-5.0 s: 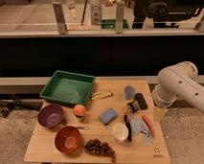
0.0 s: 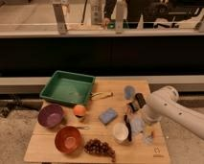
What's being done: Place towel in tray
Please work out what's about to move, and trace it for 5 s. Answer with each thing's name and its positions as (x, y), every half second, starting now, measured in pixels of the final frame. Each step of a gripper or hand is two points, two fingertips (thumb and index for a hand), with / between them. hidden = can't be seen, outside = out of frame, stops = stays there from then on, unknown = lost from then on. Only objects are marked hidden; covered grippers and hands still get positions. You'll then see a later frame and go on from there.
human hand: (107, 27)/(104, 28) (107, 27)/(103, 28) (106, 26)/(103, 27) (106, 26)/(103, 27) (106, 26)/(102, 27) (106, 26)/(102, 26) (105, 25)/(101, 26) (105, 25)/(101, 25) (105, 25)/(100, 25) stops
robot's right gripper: (146, 133)/(138, 111) (145, 133)/(137, 112) (143, 133)/(136, 112) (142, 134)/(135, 112) (141, 133)/(134, 113) (140, 134)/(133, 113) (139, 134)/(133, 113) (139, 134)/(132, 113) stops

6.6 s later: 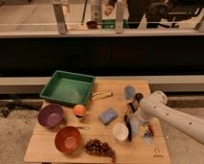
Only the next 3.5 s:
light blue-gray towel: (141, 129) (140, 127) (139, 126) (138, 125) (138, 124) (137, 123) (136, 122) (135, 121)
robot's right gripper: (140, 132)/(135, 113) (139, 126)/(137, 118) (139, 126)/(137, 119) (139, 121)/(139, 119) (139, 120)/(139, 118) (138, 119)/(137, 116) (138, 122)/(134, 111) (135, 117)/(134, 112)

